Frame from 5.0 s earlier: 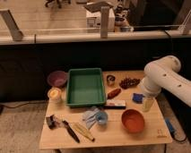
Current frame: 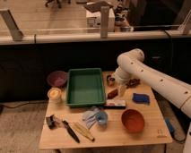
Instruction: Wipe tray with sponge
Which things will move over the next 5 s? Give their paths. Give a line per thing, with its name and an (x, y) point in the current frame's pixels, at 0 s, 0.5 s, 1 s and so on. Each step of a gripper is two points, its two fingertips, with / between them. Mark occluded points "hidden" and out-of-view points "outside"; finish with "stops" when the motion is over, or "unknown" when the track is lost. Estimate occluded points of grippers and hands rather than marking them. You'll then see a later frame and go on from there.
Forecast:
robot's right gripper: (121, 95)/(114, 78) (119, 94)/(112, 78) (118, 94)/(112, 77) (118, 93)/(112, 77) (118, 92)/(113, 77) (118, 92)/(113, 77) (122, 92)/(118, 76) (133, 92)/(129, 76) (139, 98)/(136, 82) (142, 103)/(140, 87) (142, 106)/(140, 91)

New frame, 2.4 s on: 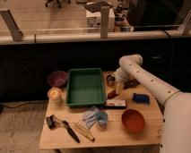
blue sponge: (141, 99) (141, 99) (141, 99) (141, 99) (141, 99) (141, 99) (138, 97) (135, 94) (132, 92) (129, 90) (126, 88)
robot's right gripper: (118, 92)/(113, 77) (122, 92)/(117, 76) (130, 92)/(127, 76) (138, 97)/(135, 80) (142, 102)/(139, 86) (142, 106)/(140, 90) (141, 105)/(140, 94) (142, 99)/(141, 98) (141, 97)/(141, 96) (142, 85)/(141, 84) (136, 86)/(136, 84)

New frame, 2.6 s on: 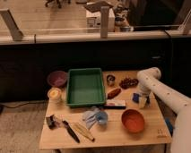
blue sponge: (141, 99) (138, 96) (135, 94) (132, 92) (129, 89) (126, 87) (123, 85) (120, 83) (117, 80) (114, 78) (111, 76)
robot's right gripper: (142, 106)/(140, 91) (141, 104)/(140, 95) (142, 99)/(141, 98) (141, 94)/(141, 93) (141, 85)/(141, 84) (136, 84)/(135, 83) (131, 83)/(130, 81) (125, 80)/(124, 79) (119, 78)/(119, 77) (114, 77)/(113, 75) (112, 79)/(108, 72)

